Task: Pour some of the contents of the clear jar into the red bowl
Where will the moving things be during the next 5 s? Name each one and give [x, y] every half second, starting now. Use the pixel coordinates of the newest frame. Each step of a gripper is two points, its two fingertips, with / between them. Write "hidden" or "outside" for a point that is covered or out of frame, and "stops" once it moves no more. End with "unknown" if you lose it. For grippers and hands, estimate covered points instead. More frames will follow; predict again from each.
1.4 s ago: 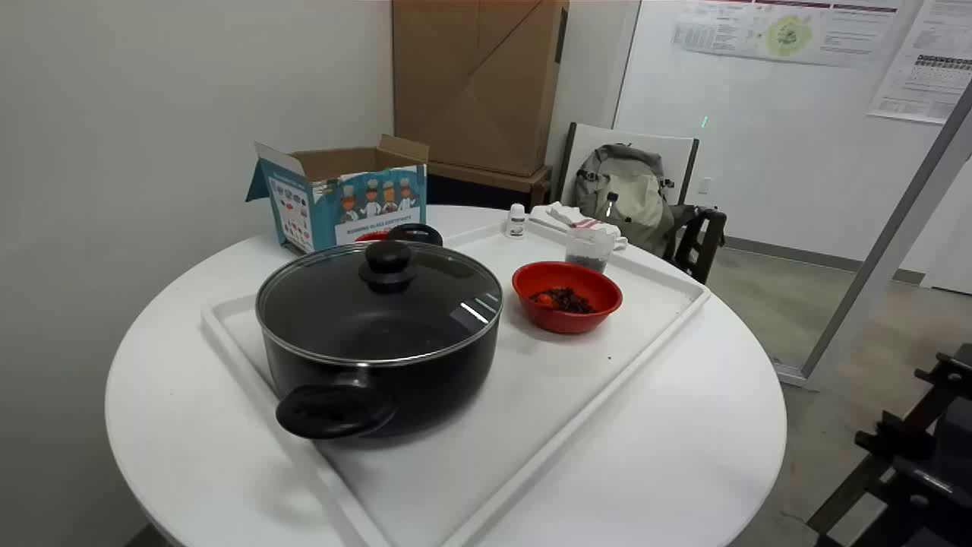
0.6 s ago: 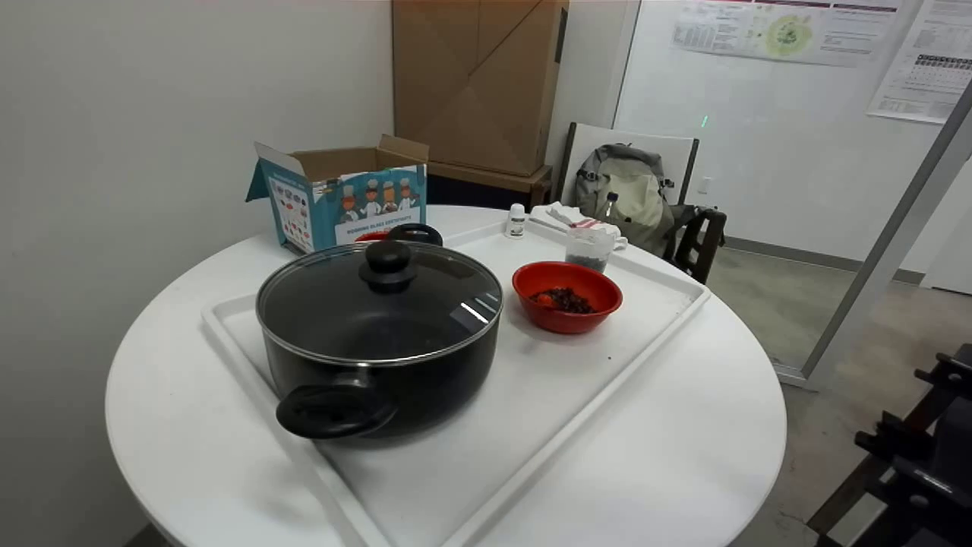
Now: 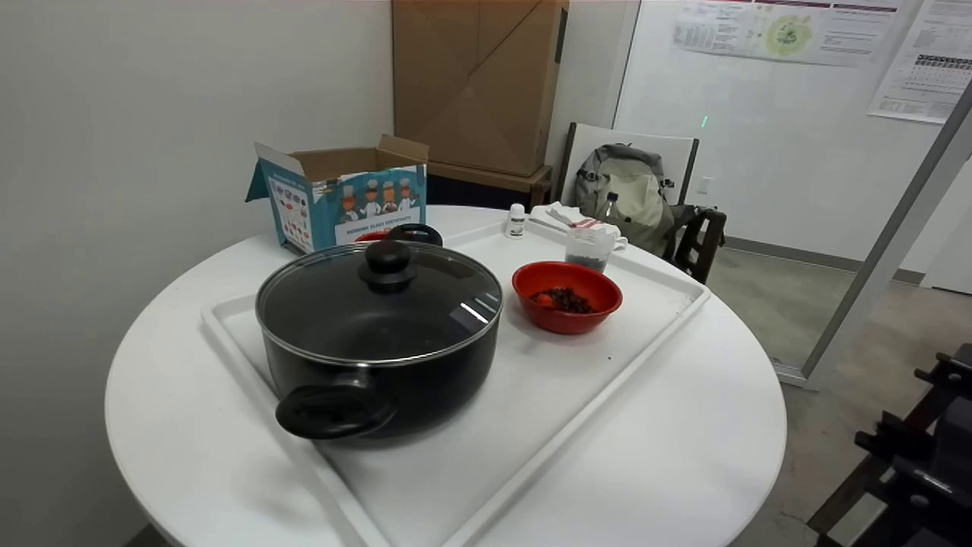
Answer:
gripper: outside outside [855, 14]/outside [735, 51]/[753, 54] [680, 16]/[709, 23] [692, 50]/[739, 46] [694, 86]/[753, 73] [655, 123]/[710, 114] [630, 153]/[678, 155] [621, 195]/[666, 202] [611, 216]/[653, 224]

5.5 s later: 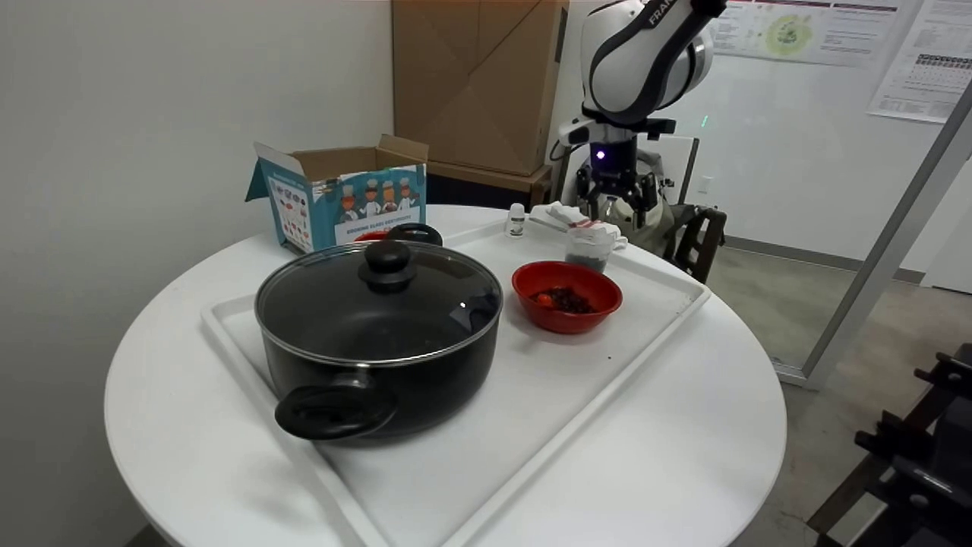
clear plastic jar with dark contents: [588, 252] [588, 252] [576, 246] [580, 235] [583, 223] [586, 212] [588, 204] hidden hidden hidden hidden
gripper: [597, 221]/[637, 230] [591, 233]/[619, 240] [591, 232]/[603, 235] [595, 215]/[607, 217] [597, 126]/[610, 128] [584, 143]/[599, 145] [596, 157]/[613, 160] [607, 156]/[625, 159] [602, 156]/[620, 159] [593, 150]/[611, 152] [584, 139]/[601, 141]

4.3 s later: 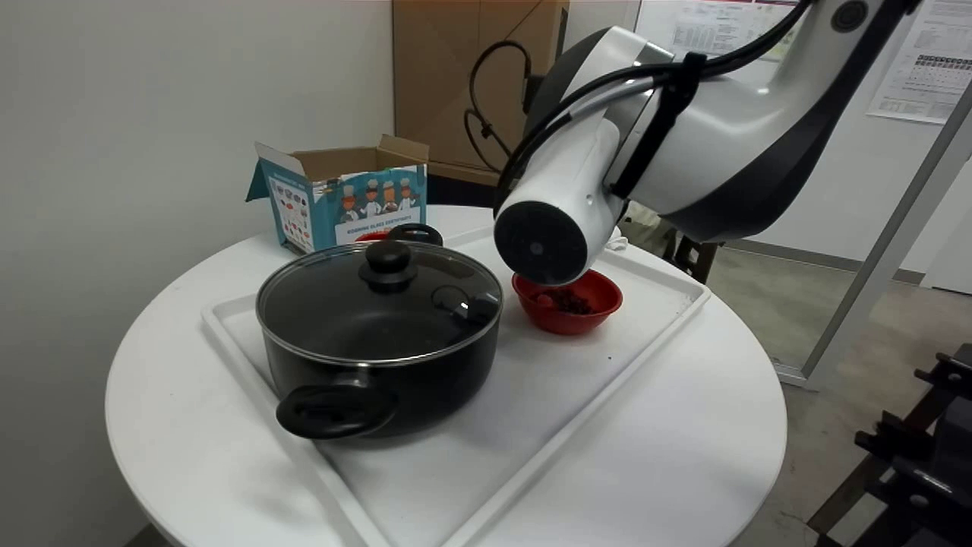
gripper: [596, 153]/[614, 155] [586, 143]/[604, 145] [582, 134]/[600, 135] [585, 131]/[603, 132] [584, 130]/[602, 131] [579, 122]/[598, 123] [572, 120]/[591, 121] [581, 121]/[599, 123] [622, 116]/[639, 119] [636, 133]/[652, 138] [651, 164]/[664, 171]

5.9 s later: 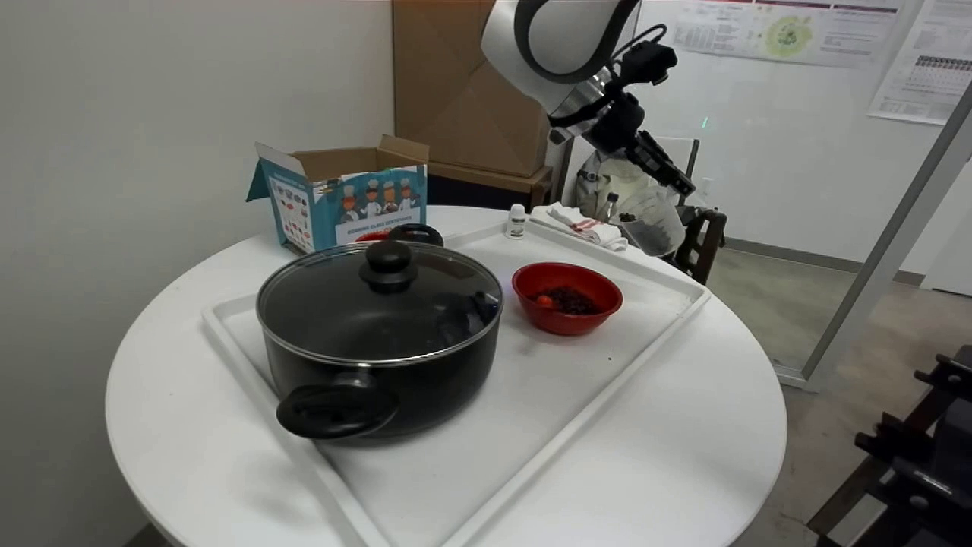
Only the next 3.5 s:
clear plastic jar with dark contents: [652, 222] [632, 211] [583, 199] [569, 222] [573, 233] [576, 244] stops
gripper: [685, 184]/[690, 191] [677, 188]/[676, 193] [617, 181]/[611, 185] [610, 240]/[602, 244] [612, 257]/[603, 260] [623, 227]/[597, 231] [646, 171]/[600, 170] [652, 125]/[583, 131]

